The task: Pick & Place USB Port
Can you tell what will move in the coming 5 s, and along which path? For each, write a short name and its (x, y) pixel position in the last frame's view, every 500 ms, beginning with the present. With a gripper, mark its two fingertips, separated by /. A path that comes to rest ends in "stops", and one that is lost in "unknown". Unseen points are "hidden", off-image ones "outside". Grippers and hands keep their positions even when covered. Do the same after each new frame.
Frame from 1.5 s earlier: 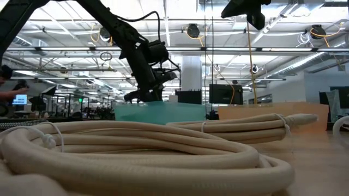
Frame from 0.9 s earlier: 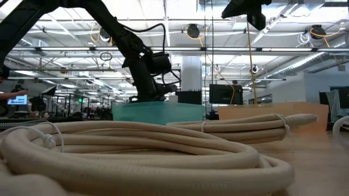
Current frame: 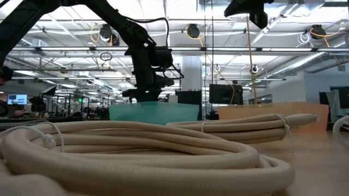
teal plastic bin: (154, 117) (152, 117) (151, 117) (150, 117) (150, 117) (150, 117) (153, 117) (157, 117) (166, 117) (172, 117) (174, 117)
robot's left gripper: (150, 113)/(153, 113) (147, 113)/(150, 113) (142, 114)/(151, 113) (159, 89)/(164, 86) (178, 94)/(178, 94) (177, 94)/(181, 91) (169, 103)/(176, 99) (164, 120)/(165, 119) (156, 120)/(156, 120) (159, 117)/(159, 117) (162, 99)/(163, 98)
robot's right gripper: (225, 14)/(225, 14) (225, 14)/(225, 14) (225, 14)/(225, 14) (225, 16)/(225, 16) (224, 18)/(224, 18) (224, 19)/(224, 19) (224, 18)/(224, 18) (224, 19)/(224, 19) (225, 25)/(225, 25) (223, 23)/(223, 23) (222, 21)/(222, 21)

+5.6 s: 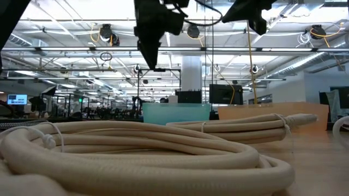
coiled beige cable: (239, 129) (239, 129) (239, 129) (240, 129) (242, 130) (244, 130) (246, 132) (250, 134) (253, 135) (252, 135) (243, 127)
robot's left gripper: (150, 69)/(151, 65) (142, 55)/(143, 50) (121, 42)/(126, 41) (121, 8)/(126, 4) (114, 28)/(118, 25) (111, 46)/(116, 42) (118, 37)/(123, 32) (119, 35)/(124, 29) stops
robot's right gripper: (223, 20)/(223, 20) (230, 24)/(230, 24) (225, 56)/(231, 69) (227, 98)/(236, 110) (223, 108)/(226, 112) (253, 137)/(253, 136) (263, 153)/(264, 151) (252, 136)/(252, 136) (243, 111)/(247, 114) (253, 143)/(258, 143) (253, 139)/(254, 139)

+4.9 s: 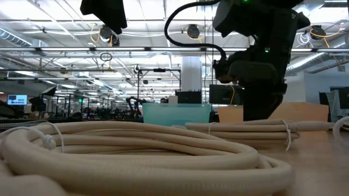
coiled beige cable: (249, 133) (223, 102) (197, 71) (187, 68) (175, 83) (175, 102) (178, 107) (179, 109) (179, 111) (179, 113) (181, 114)
robot's left gripper: (121, 34)/(126, 29) (122, 35)/(127, 30) (124, 38)/(129, 34) (132, 48)/(138, 44) (135, 52)/(141, 49) (131, 52)/(137, 49) (128, 51)/(135, 48) stops
robot's right gripper: (258, 146)/(259, 146) (216, 82)/(218, 84) (201, 71)/(202, 72) (197, 72)/(198, 73) (181, 86)/(182, 86) (183, 105)/(184, 105) (185, 107)/(185, 107) (184, 109)/(184, 109) (187, 124)/(187, 124) (187, 124)/(188, 123) (177, 93)/(179, 93)

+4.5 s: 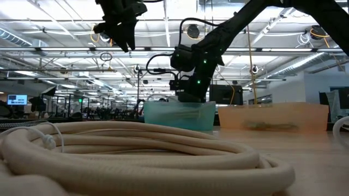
robot's left gripper: (128, 52)/(134, 50) (128, 52)/(134, 50) (133, 52)/(139, 49) (136, 51)/(136, 51) (136, 51)/(136, 50) (136, 51)/(136, 50) (135, 51)/(136, 51) (135, 49)/(135, 49) (113, 30)/(113, 28) (102, 45)/(103, 43) (81, 95)/(82, 95)
robot's right gripper: (187, 124)/(188, 123) (177, 93)/(179, 93) (178, 75)/(180, 76) (202, 85)/(202, 85) (207, 99)/(207, 99) (204, 114)/(204, 114) (197, 90)/(197, 90) (191, 46)/(191, 46) (204, 13)/(204, 13) (206, 5)/(206, 5) (203, 4)/(203, 4)

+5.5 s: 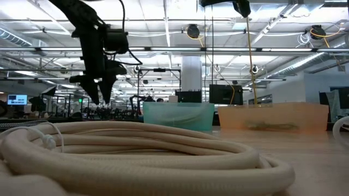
robot's left gripper: (99, 104)/(109, 103) (93, 126)/(104, 128) (95, 125)/(96, 125) (133, 31)/(133, 30) outside outside outside outside outside outside outside
robot's right gripper: (203, 5)/(203, 5) (203, 5)/(203, 5) (202, 3)/(202, 3) outside outside outside outside outside outside outside outside

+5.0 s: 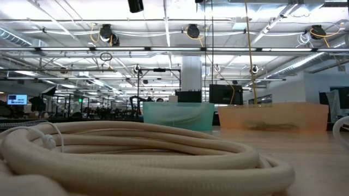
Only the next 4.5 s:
coiled dark red cable: hidden hidden hidden (244, 39) (269, 76) (272, 89) (275, 102) (278, 103) (283, 112) (284, 114)
robot's right gripper: outside outside outside (234, 39)/(235, 39) (262, 76)/(262, 76) (292, 101)/(293, 100) (276, 103)/(276, 102) (278, 103)/(279, 102) (288, 109)/(289, 108) (288, 108)/(290, 105)

